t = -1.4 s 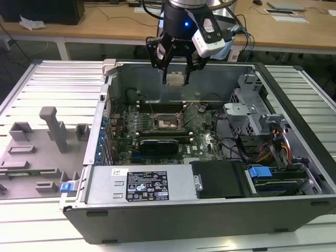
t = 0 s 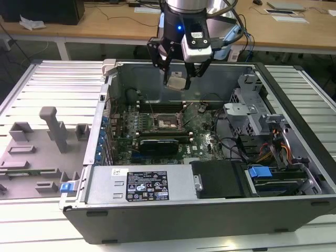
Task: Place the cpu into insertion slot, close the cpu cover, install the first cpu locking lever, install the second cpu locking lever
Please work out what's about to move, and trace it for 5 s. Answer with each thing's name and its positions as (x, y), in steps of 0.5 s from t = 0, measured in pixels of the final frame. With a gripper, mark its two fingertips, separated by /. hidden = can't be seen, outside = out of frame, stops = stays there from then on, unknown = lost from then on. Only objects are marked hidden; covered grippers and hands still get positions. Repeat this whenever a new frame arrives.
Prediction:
silver square CPU: (176, 83) (176, 84) (176, 85) (176, 86) (176, 87) (176, 88) (176, 90) (176, 91) (176, 93) (175, 95) (175, 97)
gripper: (186, 87)/(168, 83) (186, 89)/(169, 83) (186, 90)/(170, 84) (186, 92)/(171, 84) (186, 93)/(172, 85) (186, 94)/(173, 85) (185, 96)/(174, 86) (185, 97)/(175, 87) (184, 99)/(176, 88) (183, 102)/(177, 90) (181, 104)/(177, 93)

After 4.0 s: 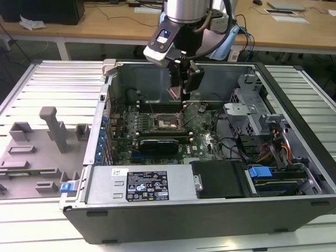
silver square CPU: (176, 93) (175, 95) (175, 97) (175, 99) (174, 101) (173, 104) (172, 106) (171, 108) (170, 110) (169, 111) (169, 113)
gripper: (184, 99)/(176, 88) (183, 102)/(177, 90) (181, 104)/(177, 93) (180, 106)/(175, 94) (178, 108)/(175, 97) (176, 111)/(173, 99) (175, 114)/(172, 102) (174, 116)/(172, 104) (173, 117)/(171, 106) (173, 119)/(170, 107) (171, 120)/(169, 109)

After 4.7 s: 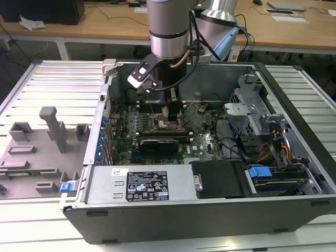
silver square CPU: (169, 112) (169, 114) (168, 115) (168, 117) (167, 119) stops
gripper: (173, 119)/(170, 108) (170, 120)/(168, 110) (169, 122)/(167, 111) (168, 123)/(167, 113) (168, 125)/(167, 115) (168, 126)/(166, 116) stops

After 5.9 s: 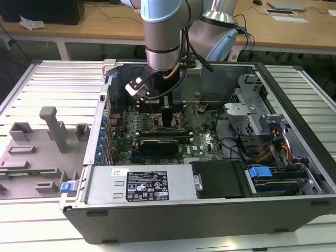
gripper: (168, 125)/(167, 113) (168, 125)/(167, 112) (167, 123)/(167, 115) (167, 119)/(167, 119) (167, 119)/(167, 119) (168, 119)/(168, 119) (168, 118)/(168, 118) (168, 114)/(168, 114) (169, 110)/(169, 110) (169, 106)/(169, 106) (169, 106)/(169, 106)

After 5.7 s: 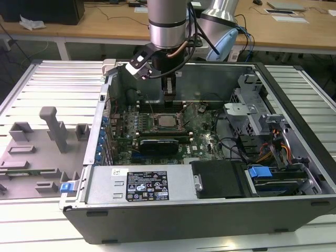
gripper: (169, 106)/(169, 106) (169, 106)/(169, 106) (169, 106)/(169, 106) (175, 106)/(175, 106) (181, 106)/(181, 106) (186, 106)/(186, 106) (187, 105)/(187, 105) (195, 105)/(195, 105) (202, 106)/(202, 105) (202, 109)/(202, 109) (202, 110)/(201, 110)

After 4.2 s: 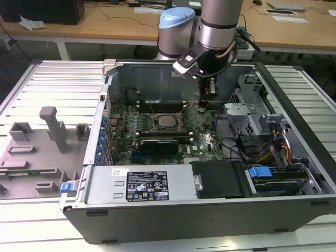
metal CPU socket cover: (188, 114) (188, 114) (187, 114) (186, 113) (185, 113) (182, 112) (179, 113) (171, 119) (168, 121) stops
gripper: (202, 106)/(202, 106) (202, 110)/(202, 110) (201, 110)/(201, 110) (198, 110)/(198, 110) (196, 110)/(196, 110) (191, 110)/(191, 110) (187, 110)/(187, 110) (184, 110)/(184, 110) (181, 111)/(181, 111) (174, 112)/(174, 112) (171, 113)/(171, 113)

